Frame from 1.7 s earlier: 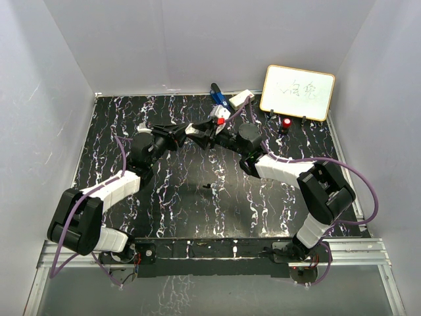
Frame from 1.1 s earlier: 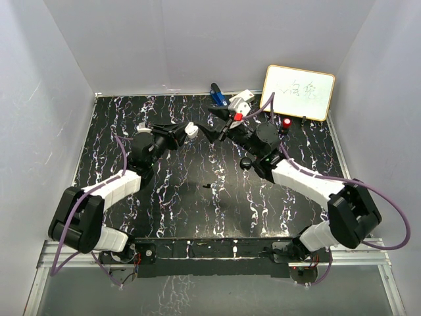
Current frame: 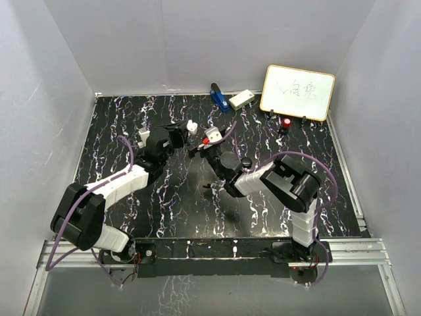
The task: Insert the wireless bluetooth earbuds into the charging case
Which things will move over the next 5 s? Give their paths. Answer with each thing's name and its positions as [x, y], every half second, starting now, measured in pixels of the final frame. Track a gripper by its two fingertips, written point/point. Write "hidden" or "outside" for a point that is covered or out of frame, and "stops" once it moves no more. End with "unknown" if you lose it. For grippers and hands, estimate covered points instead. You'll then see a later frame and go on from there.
white charging case: [192, 127] [192, 129] [190, 131] [189, 135] [193, 141] [198, 138] stops
black charging case: [245, 163] [245, 163] hidden hidden hidden [245, 163] [245, 163] [245, 163] [240, 165] [223, 170] [214, 171]
robot's left gripper: [188, 124]/[187, 120] [188, 127]/[187, 123] [186, 127]/[185, 123] [182, 133]/[181, 129] [192, 137]/[193, 134] [195, 134]/[197, 132] [195, 135]/[197, 133] [186, 136]/[198, 124] [171, 124]/[184, 111] [166, 134]/[181, 123] [165, 138]/[180, 127]
robot's right gripper: [186, 137]/[207, 125] [188, 132]/[210, 122] [195, 130]/[218, 121] [209, 126]/[234, 119] [215, 138]/[238, 131] [227, 139]/[249, 135] [230, 154]/[252, 153] [233, 162]/[255, 162] [225, 161]/[245, 161] [208, 166]/[227, 164] [199, 173]/[218, 170]

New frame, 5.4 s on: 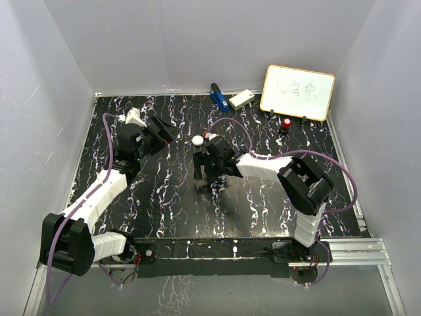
black charging case: [212, 172] [213, 172] [214, 172] [214, 171] [212, 166] [207, 158] [202, 150] [199, 147] stops
robot's left gripper: [166, 140]/[180, 129] [168, 144]/[181, 131] [170, 144]/[182, 132] [170, 146]/[182, 133] [171, 146]/[182, 134] [178, 150]/[185, 139] [186, 144]/[190, 135] [195, 147]/[200, 140] [195, 145]/[199, 139] [197, 144]/[201, 139] [199, 143]/[200, 140]
robot's right gripper: [195, 177]/[214, 174] [205, 177]/[225, 169] [205, 175]/[219, 164] [208, 171]/[218, 160] [209, 169]/[215, 162] [204, 162]/[211, 155] [197, 152]/[204, 146] stops

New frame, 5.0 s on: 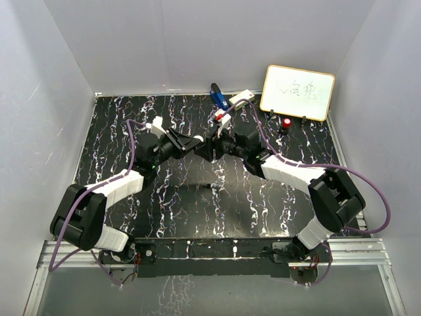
black charging case: [199, 147] [199, 147] [199, 147] [200, 147] [199, 147] [196, 145] [182, 148] [171, 146] [168, 148] [167, 151] [165, 152]
robot's left gripper: [199, 143]/[200, 140] [199, 143]/[200, 141] [198, 142]/[200, 140] [199, 141]/[200, 139] [199, 140]/[201, 138] [199, 139]/[201, 136] [182, 139]/[183, 136] [167, 140]/[166, 137] [163, 142]/[162, 139] [164, 147]/[163, 144] [162, 147]/[161, 144]
robot's right gripper: [195, 150]/[202, 144] [194, 151]/[205, 142] [207, 136]/[222, 128] [206, 144]/[220, 137] [203, 149]/[218, 143] [201, 148]/[215, 142] [205, 150]/[223, 144] [202, 159]/[219, 152] [199, 166]/[216, 158] [204, 172]/[220, 166] [194, 166]/[210, 159]

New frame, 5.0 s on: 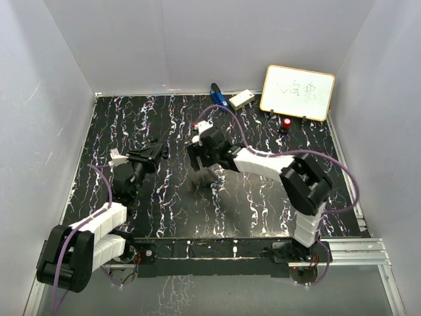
black charging case: [165, 152] [156, 146] [158, 147] [160, 149] stops
black earbud: [207, 186] [207, 186] [207, 186] [207, 186] [207, 186] hidden hidden [204, 178] [204, 177] [204, 175] hidden
robot's left gripper: [161, 146]/[160, 143] [151, 140]/[151, 137] [154, 141]/[153, 138] [156, 143]/[155, 141] stops
robot's right gripper: [192, 165]/[208, 157] [180, 160]/[193, 152] [197, 168]/[212, 162] [205, 180]/[220, 174] [214, 186]/[229, 179] [214, 188]/[229, 182] [207, 183]/[222, 177] [207, 178]/[222, 172] [209, 176]/[225, 171] [210, 172]/[226, 167] [207, 161]/[221, 157]

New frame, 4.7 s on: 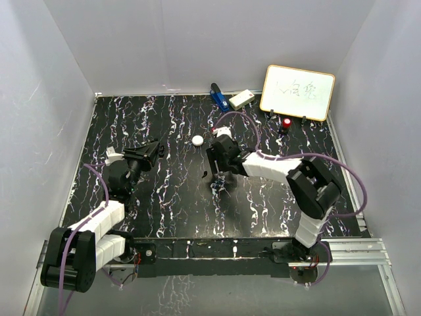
robot's right gripper: [214, 168]/[230, 163] [201, 163]/[215, 159] [203, 172]/[214, 169] [203, 174]/[212, 172] [203, 172]/[213, 170] [195, 162]/[204, 160] [198, 162]/[207, 160] [200, 163]/[208, 161] [202, 164]/[208, 163] [204, 164]/[207, 163] [207, 160]/[210, 159]

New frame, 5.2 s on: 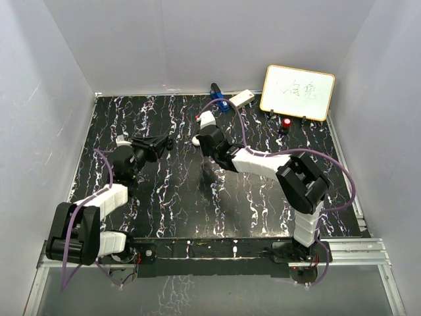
black charging case: [169, 144] [175, 138] [180, 136] [185, 137] stops
black earbud: hidden hidden hidden [191, 126] [191, 128] [191, 131] [190, 133] stops
robot's left gripper: [167, 139]/[166, 135] [173, 133]/[172, 130] [179, 131]/[179, 127] [184, 133]/[184, 129] [187, 133]/[187, 129] [186, 133]/[186, 130] [187, 133]/[188, 129] stops
robot's right gripper: [204, 144]/[207, 143] [201, 135]/[204, 133] [196, 127]/[198, 124] [190, 125]/[192, 122] [189, 128]/[191, 125] [190, 131]/[192, 128] [191, 133]/[192, 130] stops

